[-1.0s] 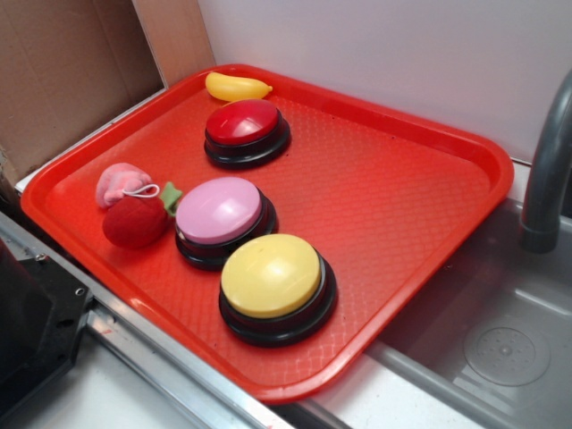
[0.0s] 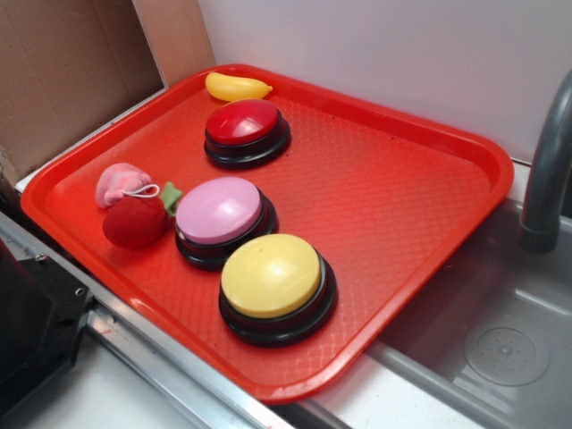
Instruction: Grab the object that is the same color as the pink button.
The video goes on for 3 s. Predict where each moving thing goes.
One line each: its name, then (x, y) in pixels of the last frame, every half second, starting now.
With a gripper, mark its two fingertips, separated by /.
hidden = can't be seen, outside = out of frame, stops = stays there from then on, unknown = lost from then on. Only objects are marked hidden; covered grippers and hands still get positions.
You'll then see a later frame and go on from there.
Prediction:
pink plush toy: (123, 187) (123, 187) (123, 187) (123, 187) (125, 185) (124, 164) (122, 146)
robot's right gripper: outside (55, 87)/(120, 43) (97, 135)/(147, 88) (104, 179)/(155, 140) (109, 199)/(158, 163) (122, 201)/(156, 176) (112, 112)/(153, 95)

